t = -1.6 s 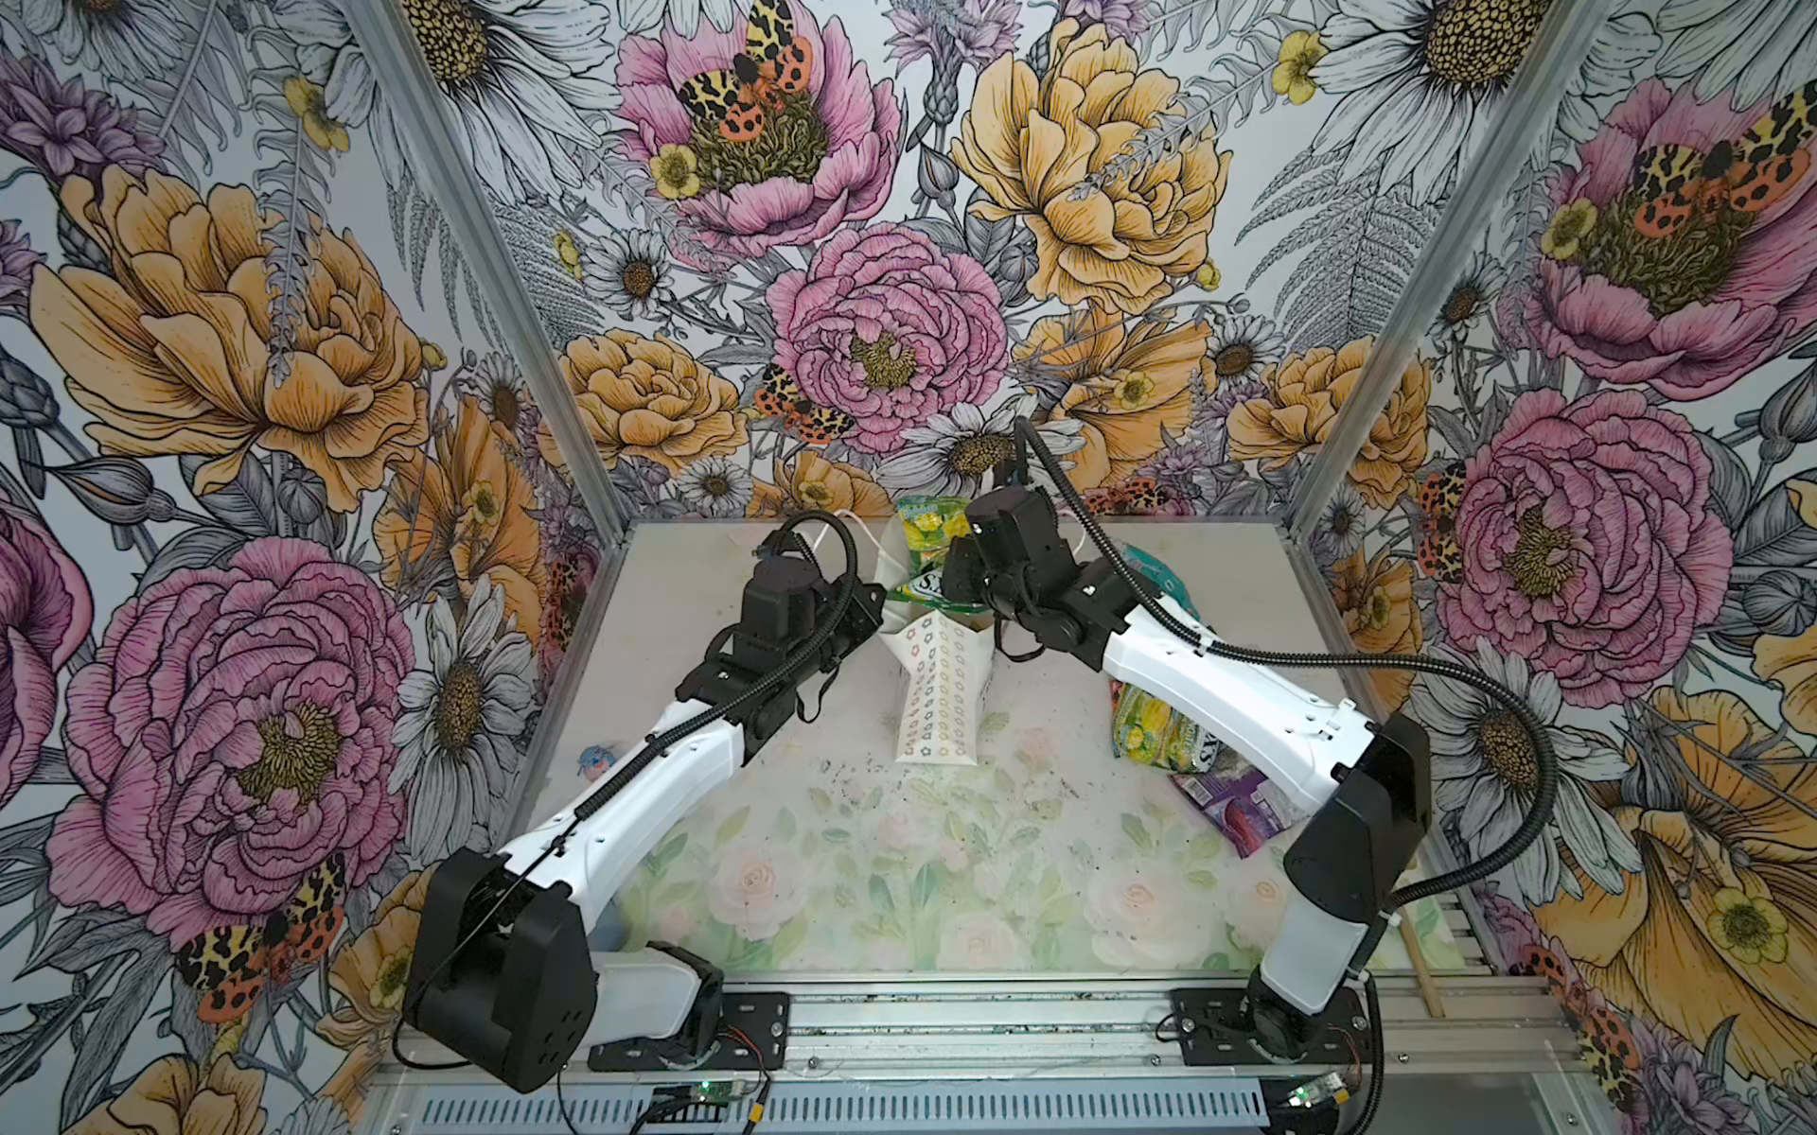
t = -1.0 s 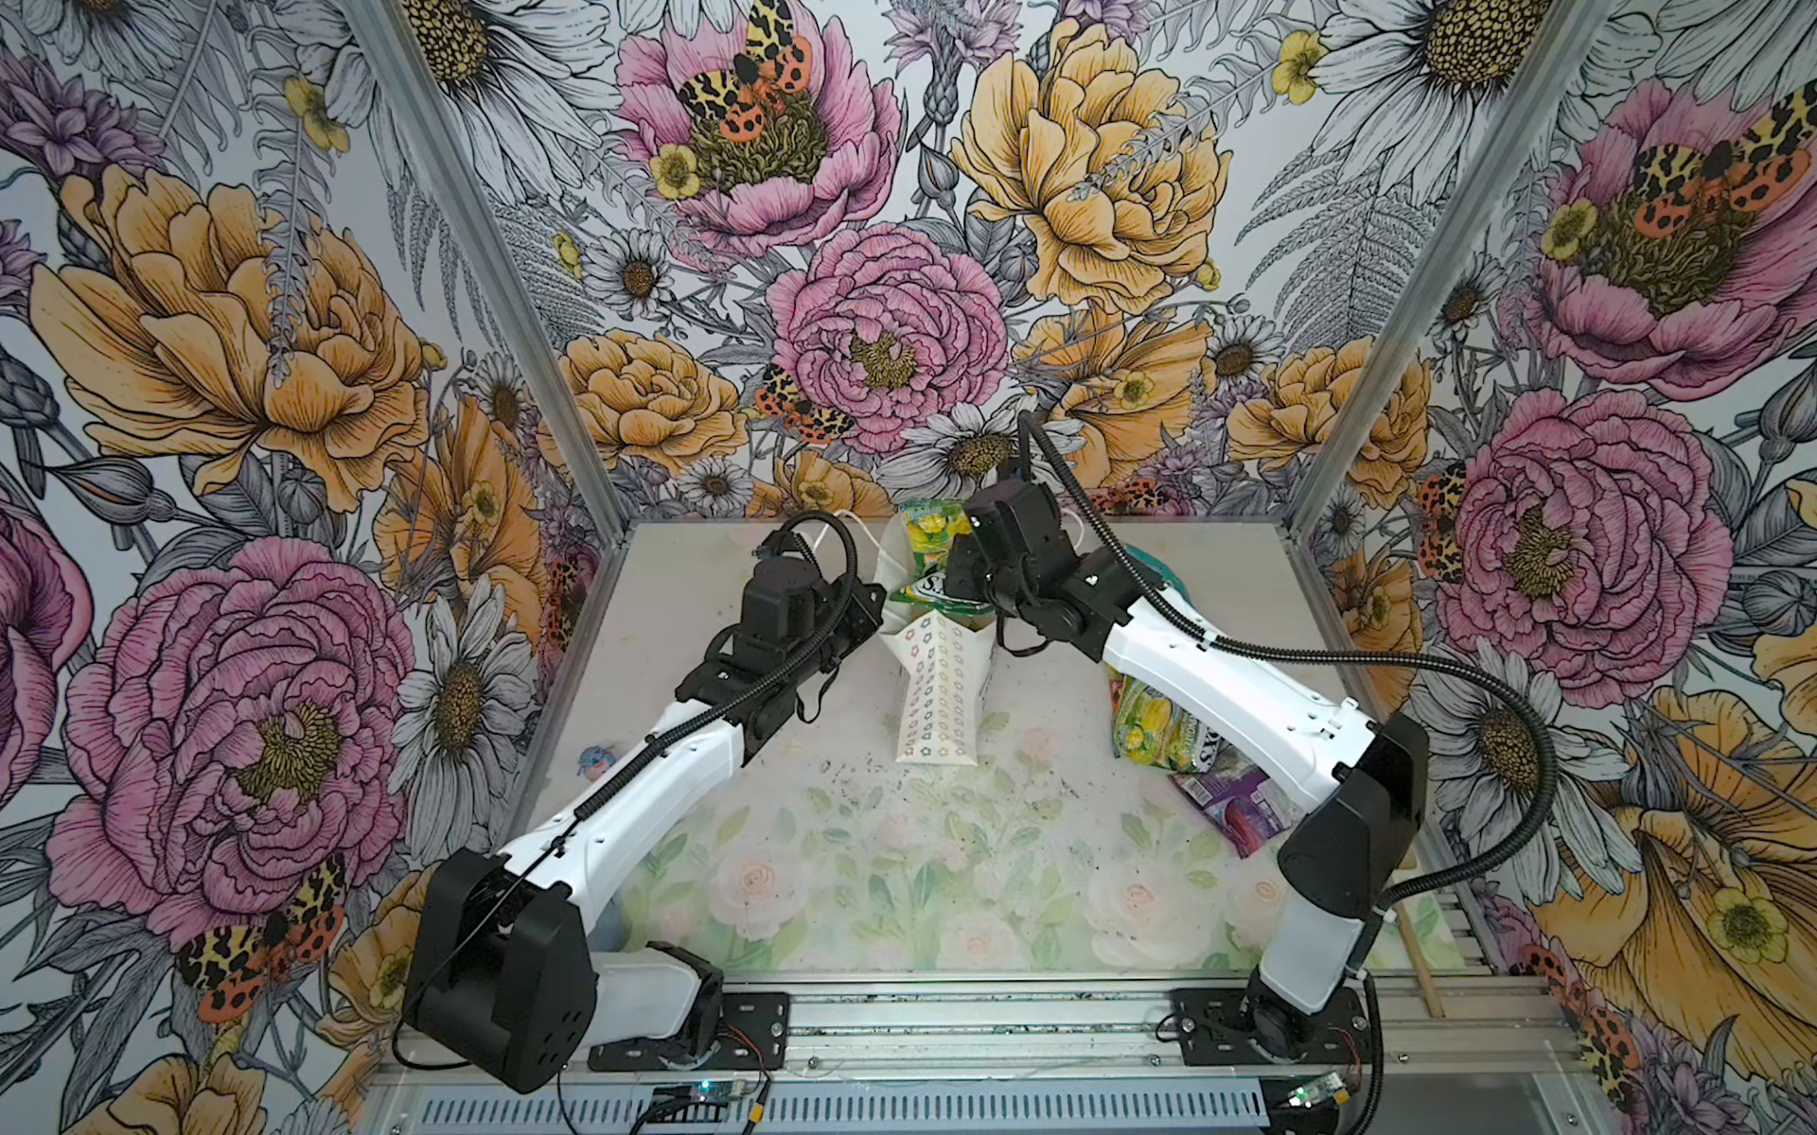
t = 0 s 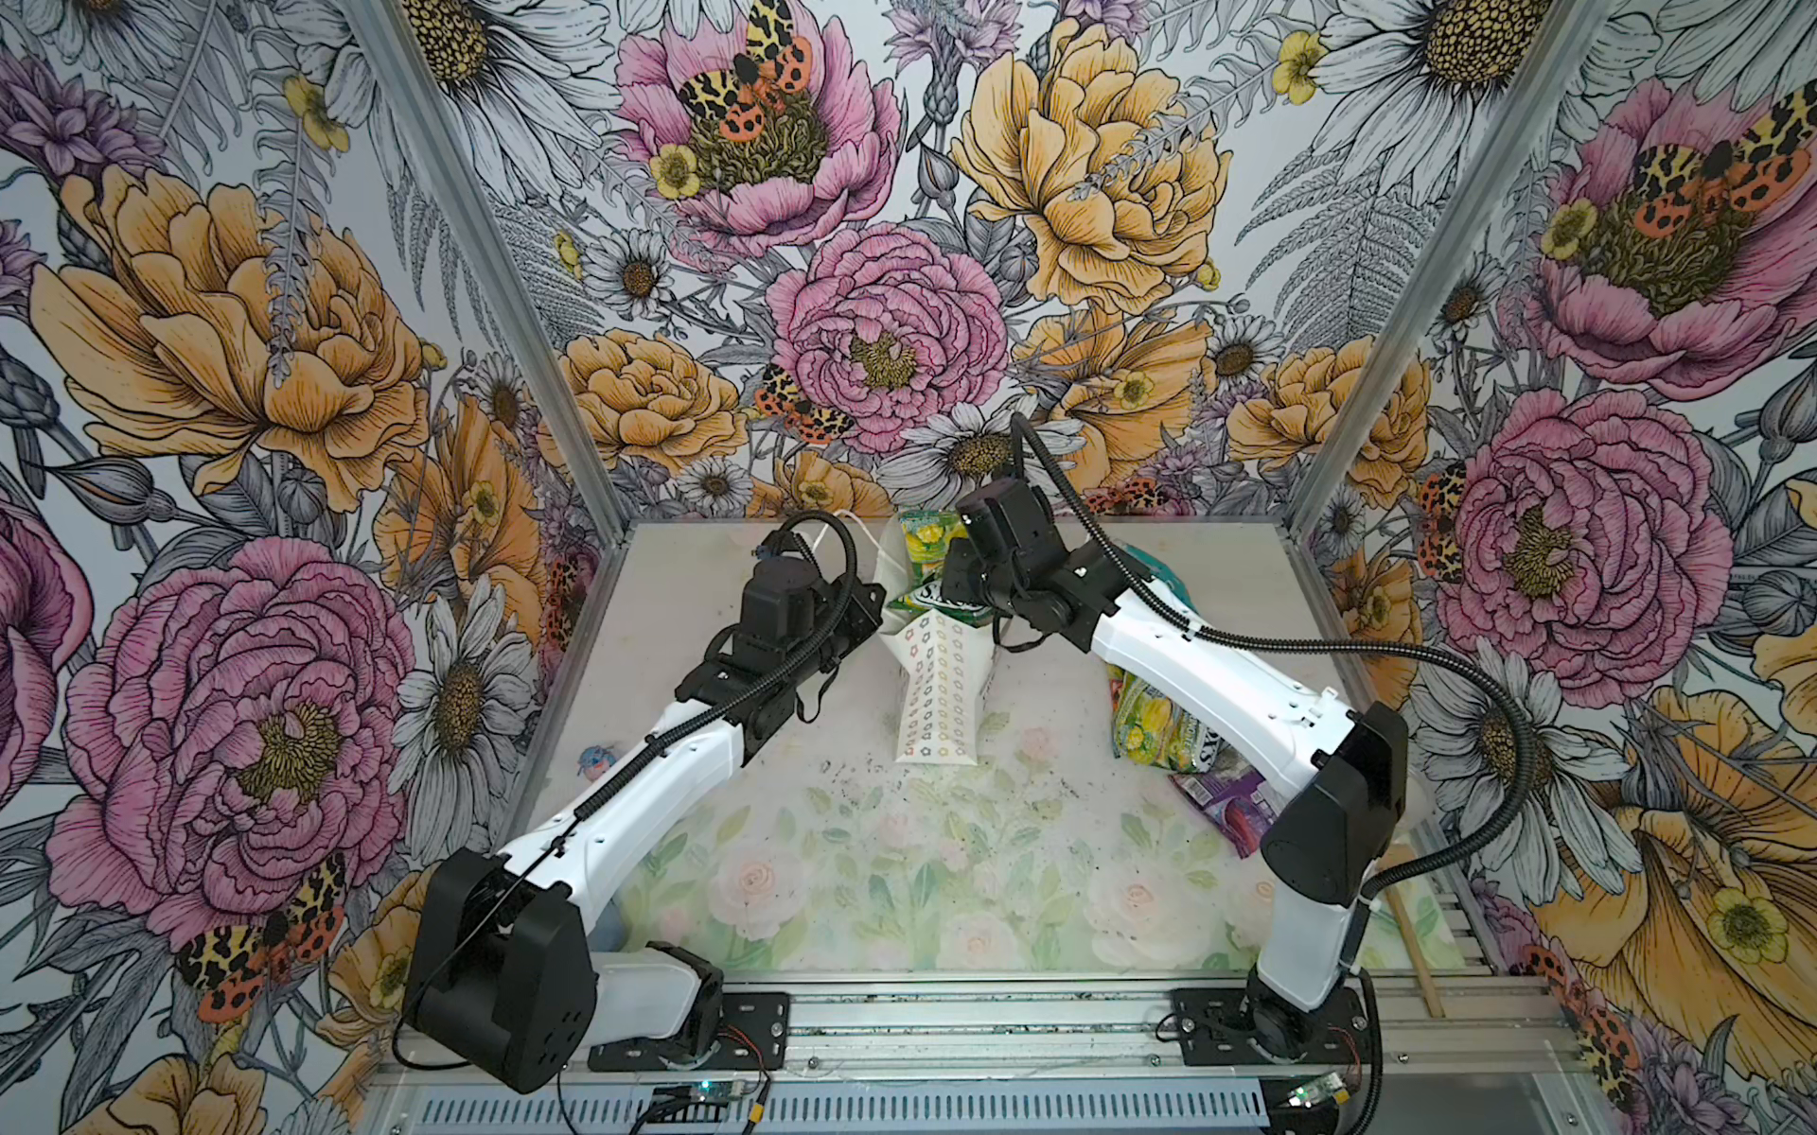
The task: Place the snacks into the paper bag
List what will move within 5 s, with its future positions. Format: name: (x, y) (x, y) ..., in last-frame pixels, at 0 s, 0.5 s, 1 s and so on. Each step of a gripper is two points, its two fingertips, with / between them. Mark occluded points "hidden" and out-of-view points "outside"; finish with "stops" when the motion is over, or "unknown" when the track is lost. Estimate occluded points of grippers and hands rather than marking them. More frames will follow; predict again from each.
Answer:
green and yellow candy packet: (937, 567) (937, 569) (937, 570) (936, 570) (934, 570) (939, 575) (945, 584) (940, 582) (940, 585) (947, 606) hidden
right gripper: (937, 582)/(943, 593) (937, 578)/(943, 589) (937, 576)/(943, 587) (937, 576)/(943, 587) (937, 576)/(943, 587) (944, 573)/(948, 599) (950, 565)/(956, 614) (946, 555)/(952, 603) (940, 548)/(946, 595) (935, 537)/(941, 579) (929, 536)/(935, 573)

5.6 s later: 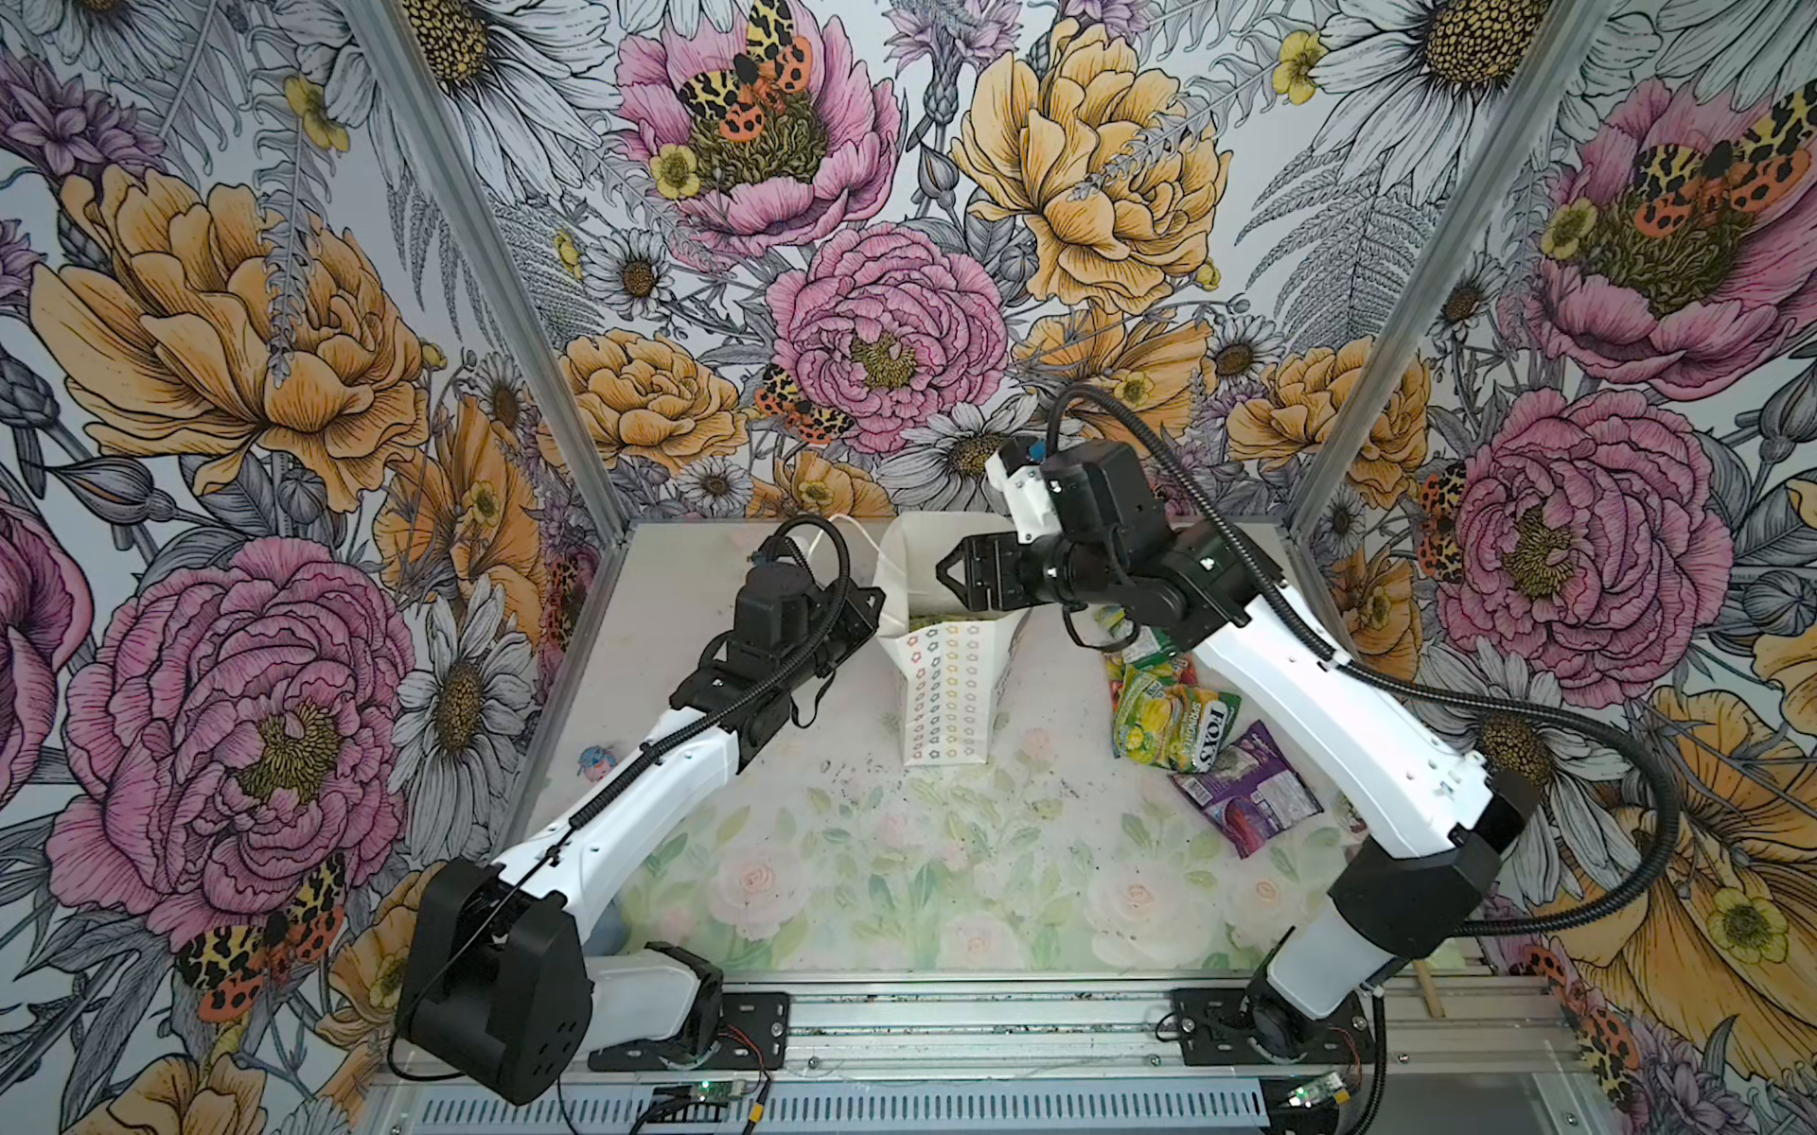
yellow-green Fox's candy packet: (1170, 724) (1170, 724) (1170, 724) (1170, 724) (1170, 724) (1170, 724) (1170, 722) (1170, 721) (1167, 717) (1161, 693) (1162, 613)
right gripper: (937, 562)/(951, 599) (1065, 611)/(1082, 652) (1132, 673)/(1127, 713) (1139, 691)/(1130, 728) (1133, 695)/(1127, 732) (1126, 688)/(1120, 722) (1128, 691)/(1123, 721) (1138, 701)/(1136, 721) (1148, 705)/(1145, 720) (1155, 689)/(1154, 702) (1171, 615)/(1172, 626)

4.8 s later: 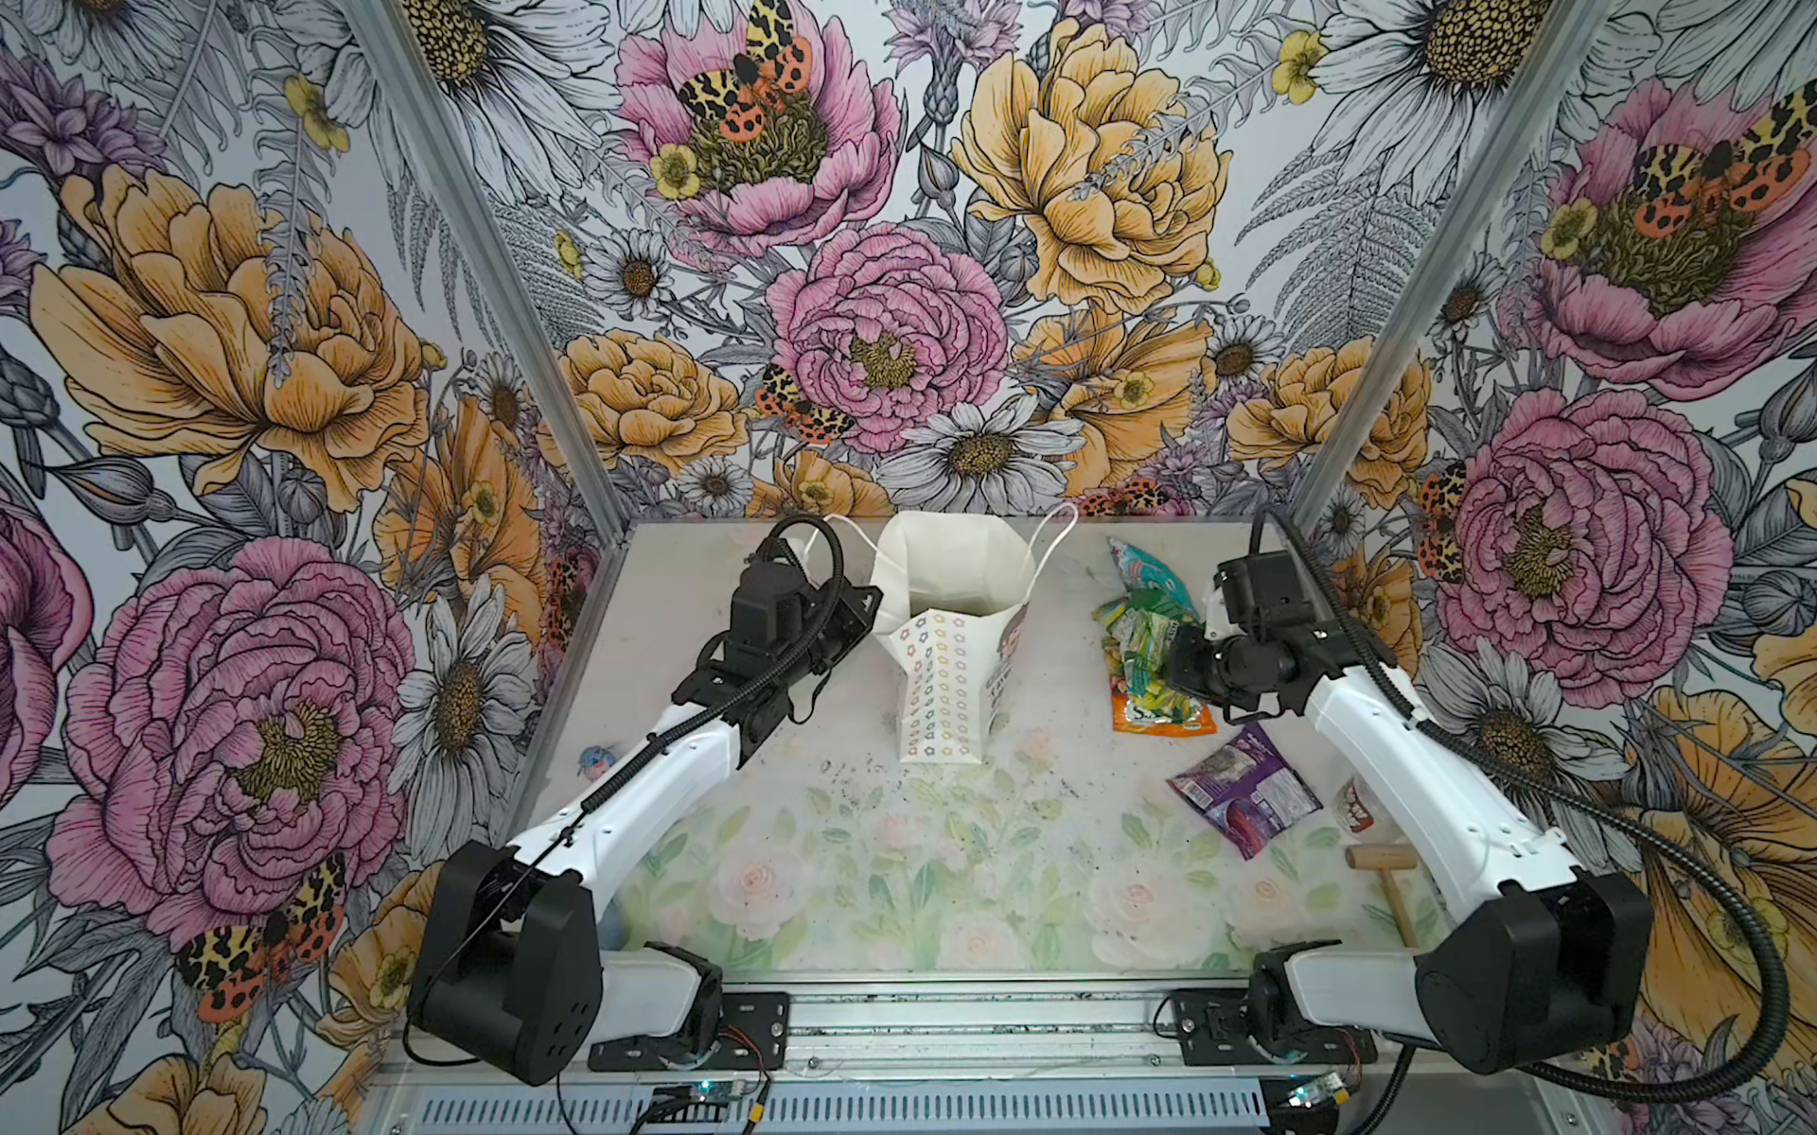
yellow-green Fox's candy packet: (1155, 664) (1173, 536) (1147, 443) (1044, 474) (960, 502) (955, 546) (951, 587) (951, 616) (951, 637) stops
right gripper: (1164, 667)/(1164, 678) (1181, 536)/(1184, 548) (1150, 443)/(1153, 454) (1046, 474)/(1050, 486) (960, 502)/(965, 514) (953, 548)/(961, 559) (947, 589)/(955, 600) (948, 613)/(956, 625) (950, 634)/(959, 646) (949, 632)/(964, 650) (941, 614)/(968, 641)

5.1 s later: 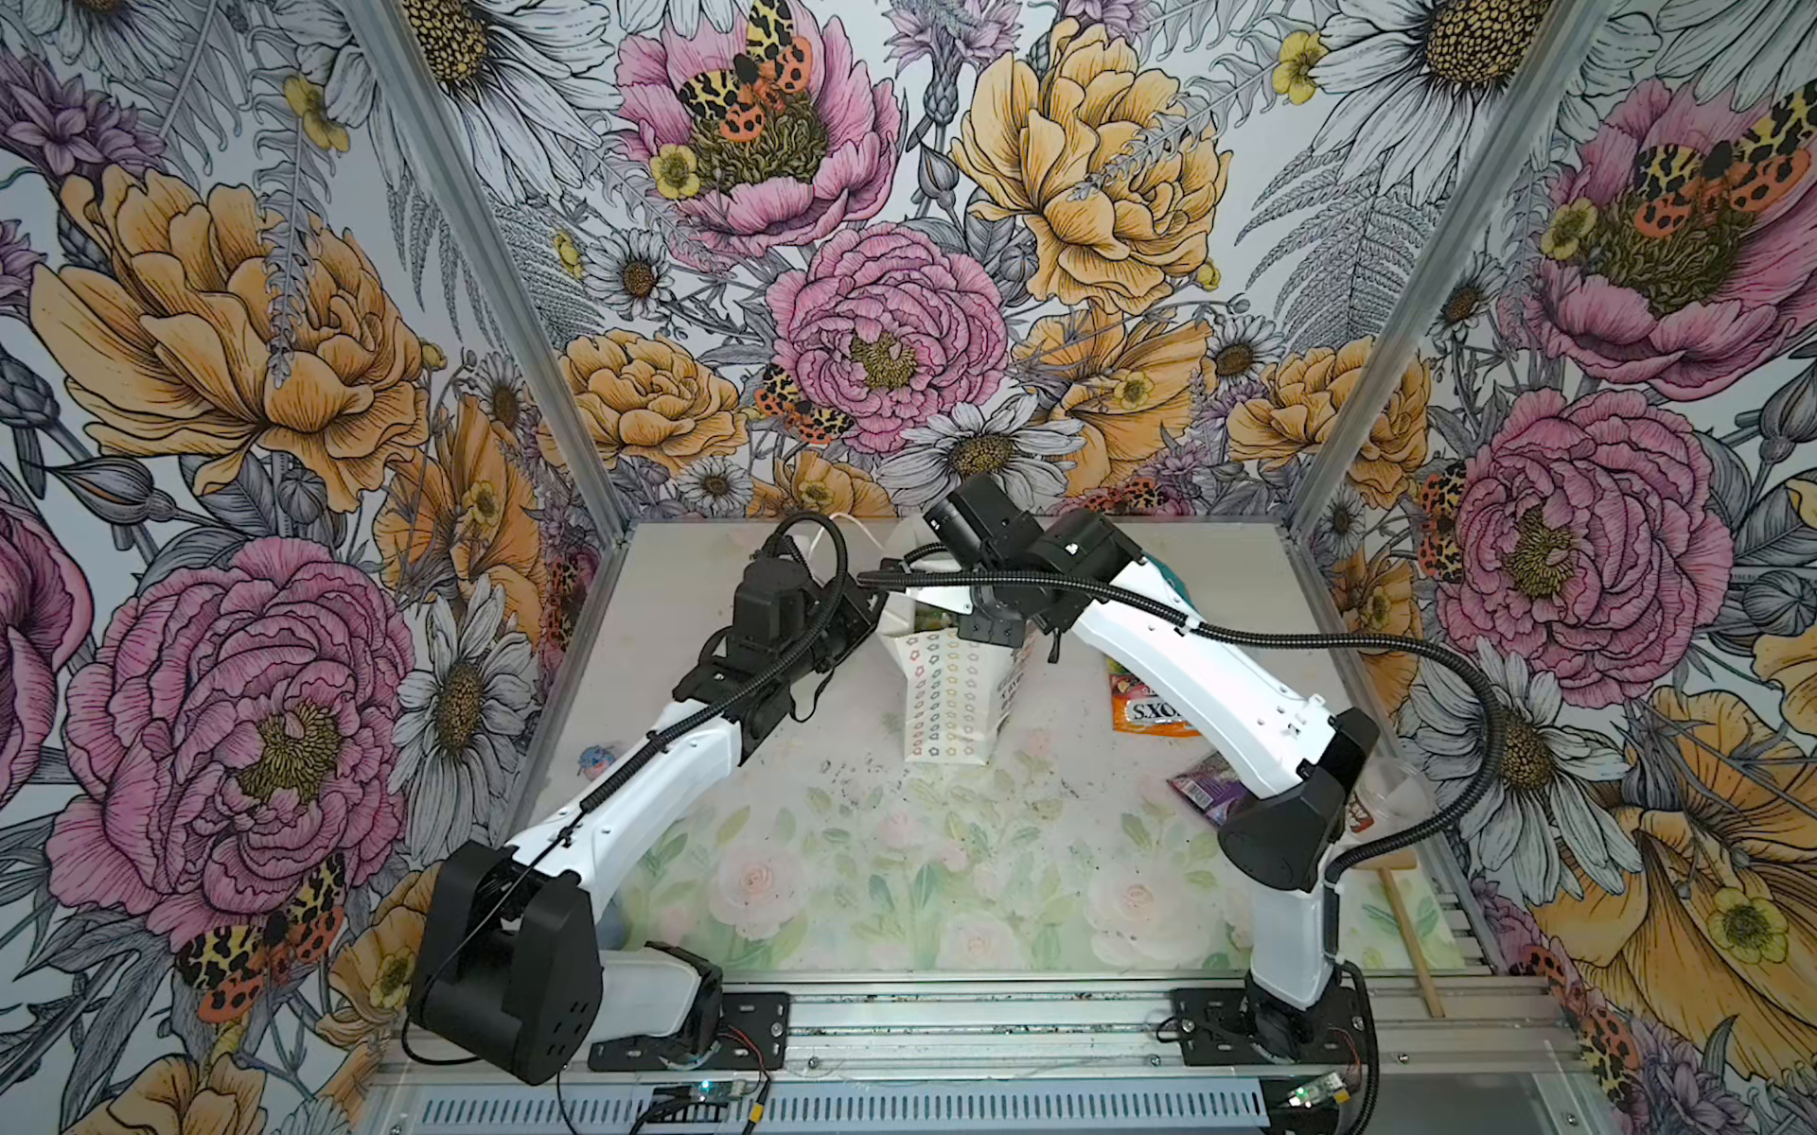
right gripper: (940, 610)/(968, 638) (940, 607)/(968, 636) (978, 576)/(995, 612) (1087, 548)/(1116, 594) (1176, 512)/(1205, 567) (1198, 491)/(1213, 545) (1178, 504)/(1186, 553) (1155, 528)/(1164, 573) (1118, 554)/(1131, 594) (1101, 579)/(1118, 619) (1094, 596)/(1111, 636)

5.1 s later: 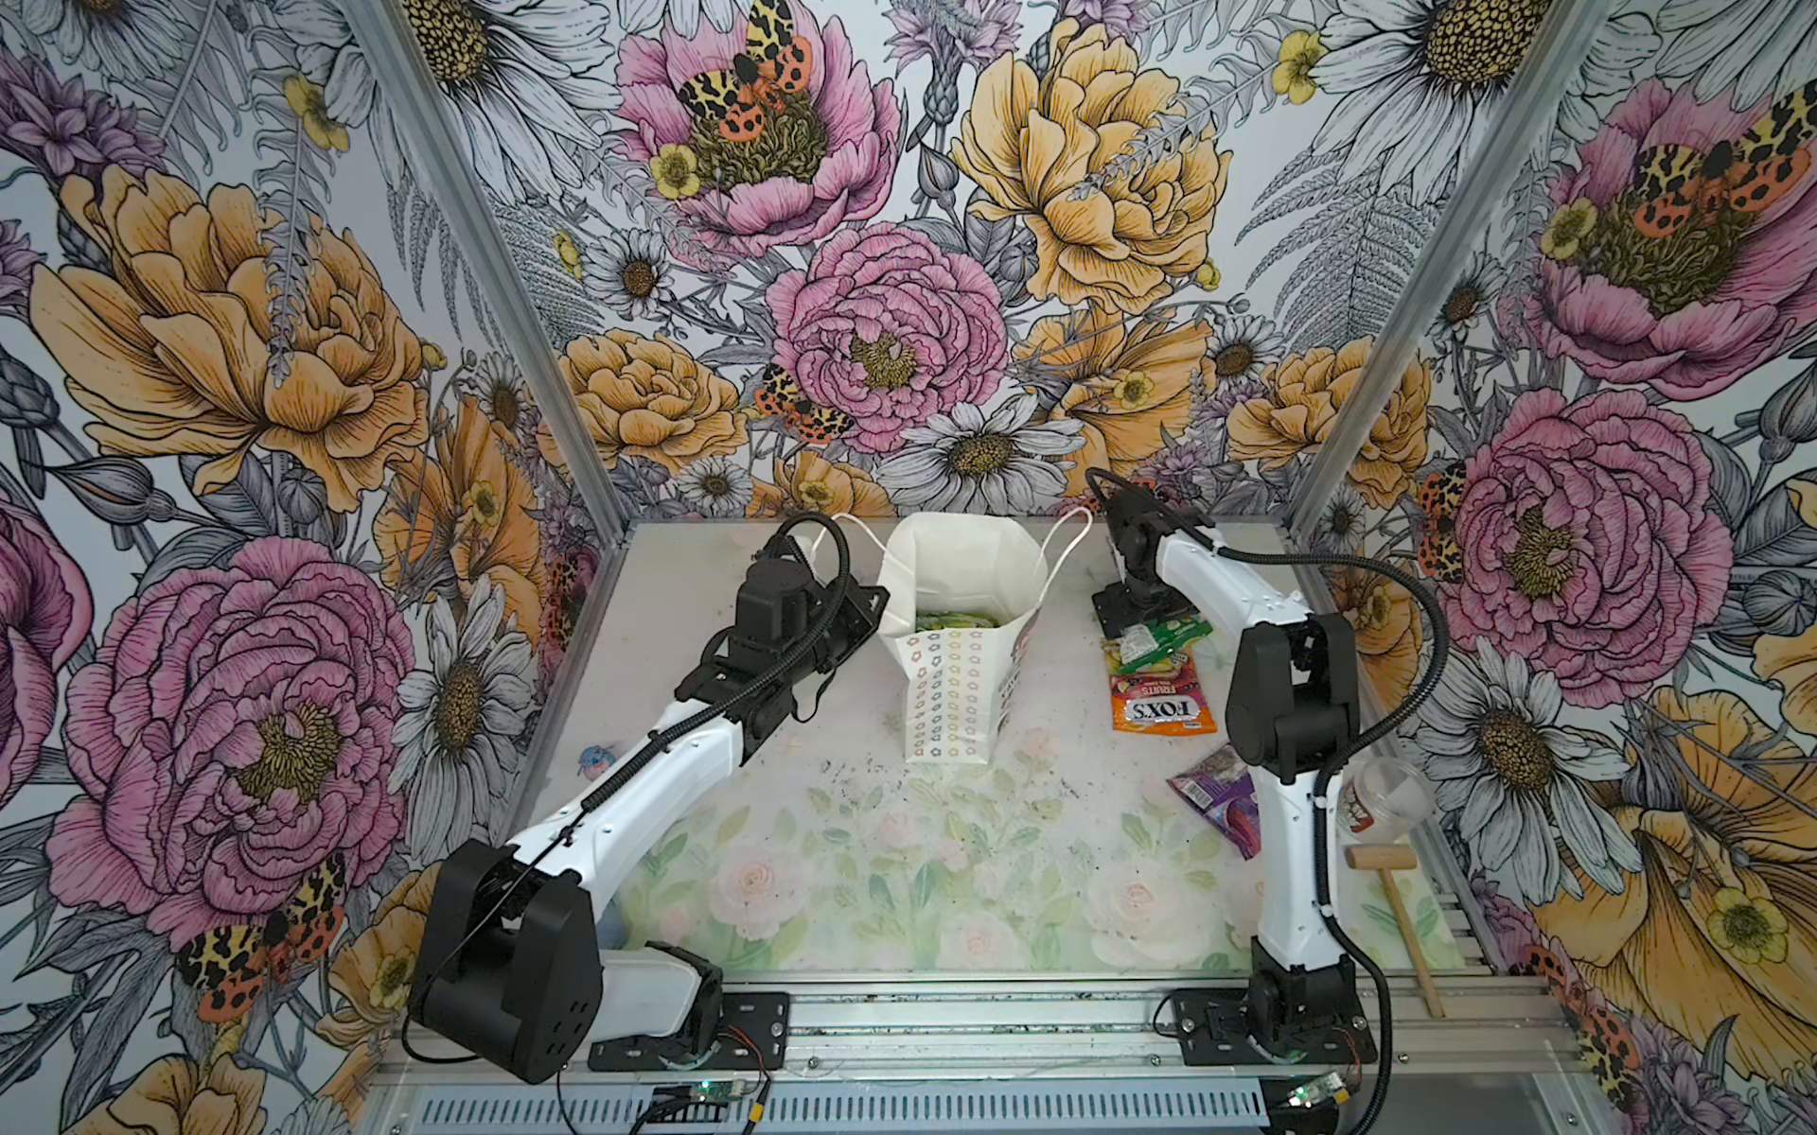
green snack packet with yellow band: (1153, 627) (1153, 629) (1153, 630) (1150, 630) (1147, 630) (1140, 609) (1133, 587) (1134, 540) (1149, 487) (1167, 448) (1119, 443)
right gripper: (1093, 599)/(1110, 638) (1093, 609)/(1110, 649) (1096, 616)/(1113, 653) (1110, 624)/(1124, 650) (1121, 633)/(1133, 647) (1123, 611)/(1132, 625) (1124, 590)/(1130, 602) (1132, 548)/(1138, 560) (1147, 503)/(1151, 514) (1153, 463)/(1155, 474) (1101, 457)/(1104, 468)

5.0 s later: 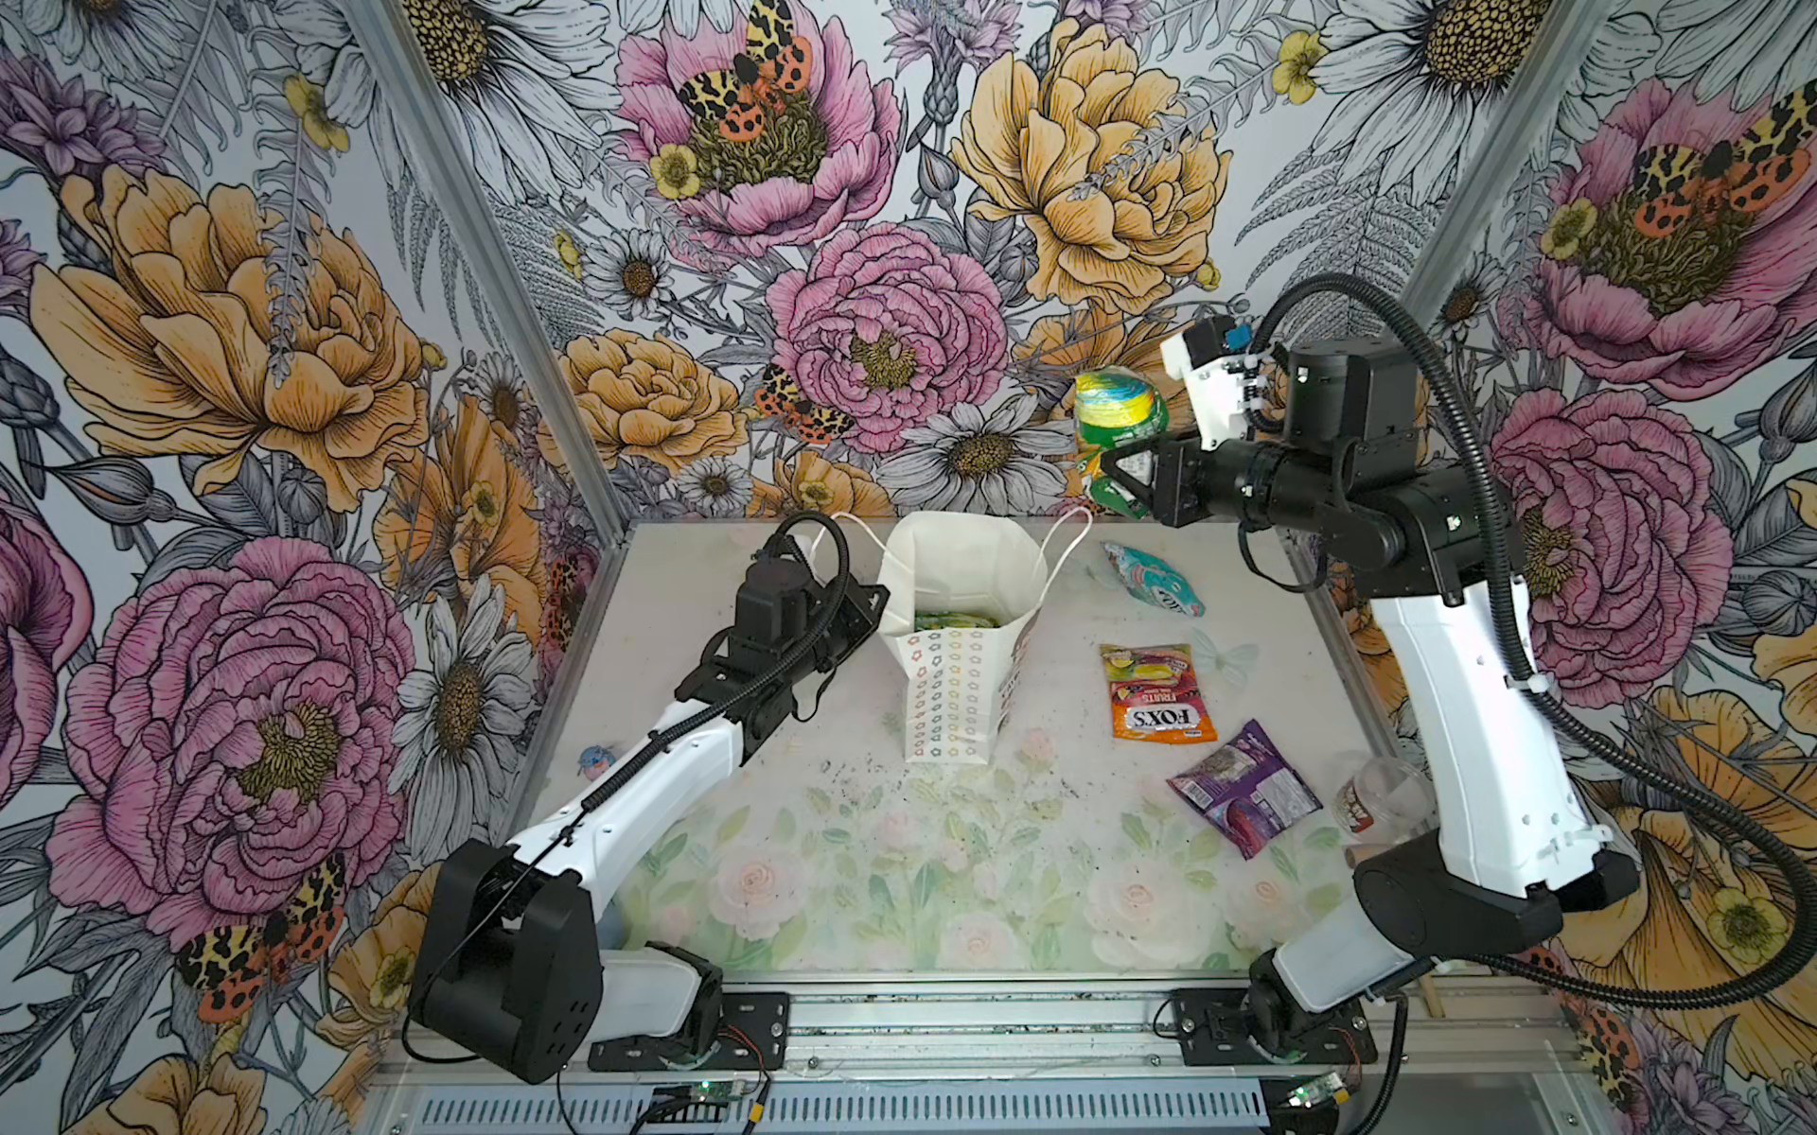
green snack packet with yellow band: (1119, 443) (1050, 457) (1028, 474) (1011, 502) (996, 536) (985, 559) (965, 590) (957, 604) stops
right gripper: (1101, 457)/(1104, 468) (1039, 474)/(1042, 485) (1014, 491)/(1016, 502) (999, 522)/(1002, 534) (982, 562)/(988, 573) (962, 582)/(968, 593) (948, 604)/(954, 616) (945, 619)/(951, 630) stops

